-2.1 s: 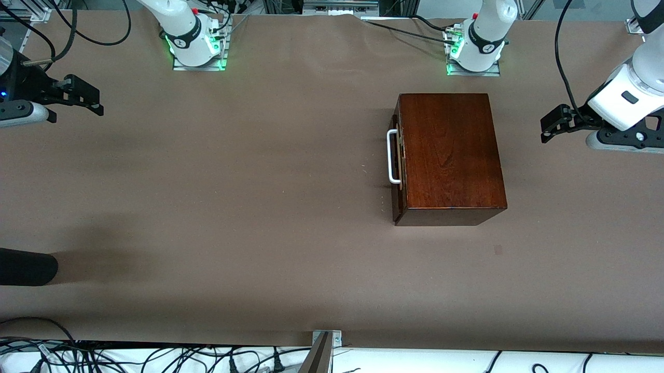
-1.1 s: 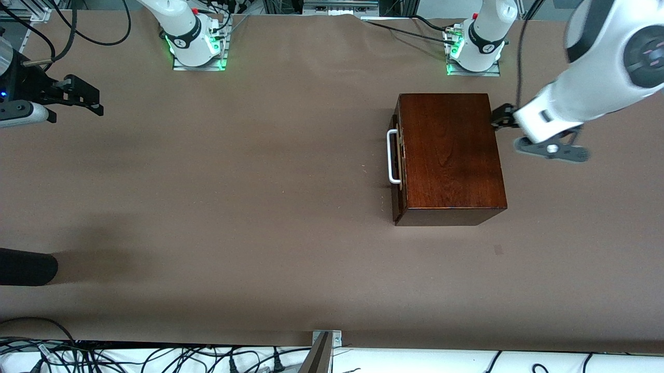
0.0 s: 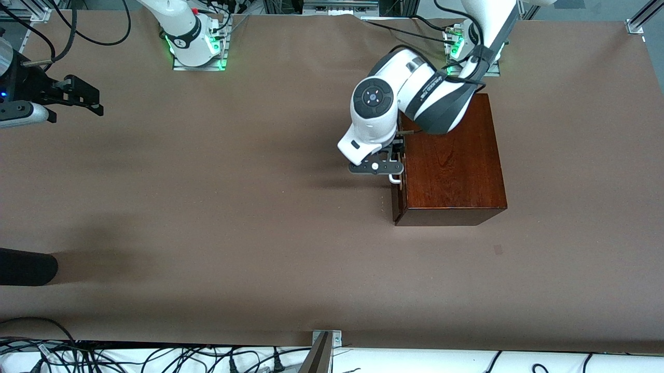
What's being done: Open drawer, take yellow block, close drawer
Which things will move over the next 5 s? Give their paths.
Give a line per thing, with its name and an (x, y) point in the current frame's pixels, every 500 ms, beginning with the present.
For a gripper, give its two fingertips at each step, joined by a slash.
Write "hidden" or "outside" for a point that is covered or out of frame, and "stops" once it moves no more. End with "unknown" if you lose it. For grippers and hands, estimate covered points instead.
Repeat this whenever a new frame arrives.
wooden drawer with white handle: (437, 159) (437, 159) (437, 159) (436, 159) (431, 159) (408, 159) (397, 159) stops
robot's left gripper: (361, 151)/(392, 151) (366, 160)/(396, 159) (366, 156)/(395, 155) (363, 154)/(391, 153) (355, 155)/(383, 154) (333, 153)/(361, 155) (321, 152)/(349, 154) (315, 154)/(344, 156) (372, 152)/(408, 153) (473, 162)/(515, 165) (555, 149)/(601, 153)
robot's right gripper: (58, 119)/(101, 113) (58, 119)/(101, 113) (57, 119)/(100, 113) (56, 121)/(100, 114) (57, 121)/(100, 114) (57, 121)/(100, 115) (56, 122)/(99, 115) (53, 122)/(97, 117) (54, 135)/(99, 130) (127, 130)/(168, 115) (232, 107)/(260, 81)

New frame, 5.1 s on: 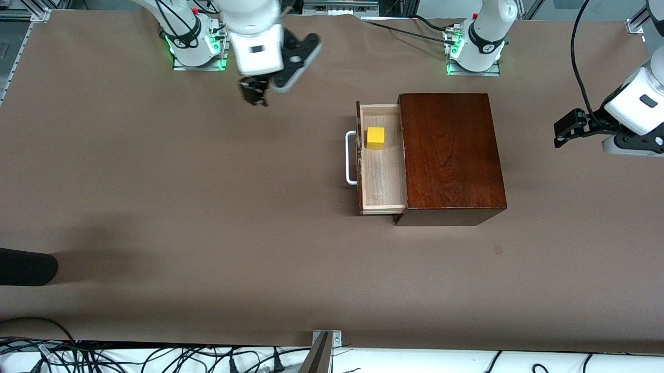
yellow block: (375, 138) (375, 138) (375, 138) (375, 138) (375, 138) (375, 138) (375, 137) (371, 128) (314, 139) (230, 163) (190, 173)
robot's left gripper: (558, 142)/(604, 144) (558, 134)/(602, 136) (557, 134)/(601, 136) (556, 134)/(600, 136) (555, 134)/(599, 136) (555, 134)/(599, 136) (555, 134)/(599, 136) (551, 132)/(595, 136) (503, 113)/(542, 130) (417, 96)/(440, 125) (348, 119)/(360, 149)
robot's right gripper: (264, 104)/(288, 76) (333, 121)/(339, 91) (370, 128)/(371, 100) (378, 140)/(377, 113) (375, 145)/(374, 120) (376, 149)/(374, 124) (375, 147)/(374, 132) (375, 139)/(376, 123) (334, 144)/(342, 127) (201, 174)/(221, 159) (178, 170)/(197, 163)

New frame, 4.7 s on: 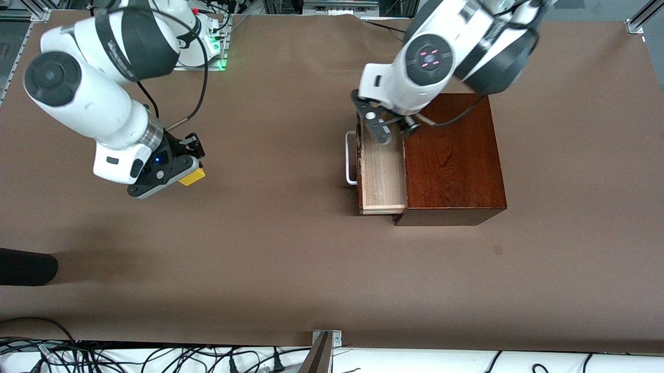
wooden drawer with white handle: (395, 159) (395, 159) (395, 159) (417, 159) (430, 159) (435, 159) stops
robot's left gripper: (384, 97)/(403, 127) (324, 126)/(330, 155) (334, 139)/(331, 166) (361, 142)/(358, 170) (384, 146)/(383, 175) (386, 145)/(385, 174) (387, 144)/(387, 173) (383, 141)/(385, 171) (432, 130)/(450, 164) (545, 147)/(587, 170) (566, 137)/(610, 145)
robot's right gripper: (179, 177)/(199, 166) (175, 171)/(193, 166) (181, 170)/(197, 168) (188, 170)/(203, 169) (190, 172)/(206, 170) (162, 178)/(192, 175) (107, 157)/(147, 152) (94, 147)/(136, 141) (79, 148)/(122, 142) stops

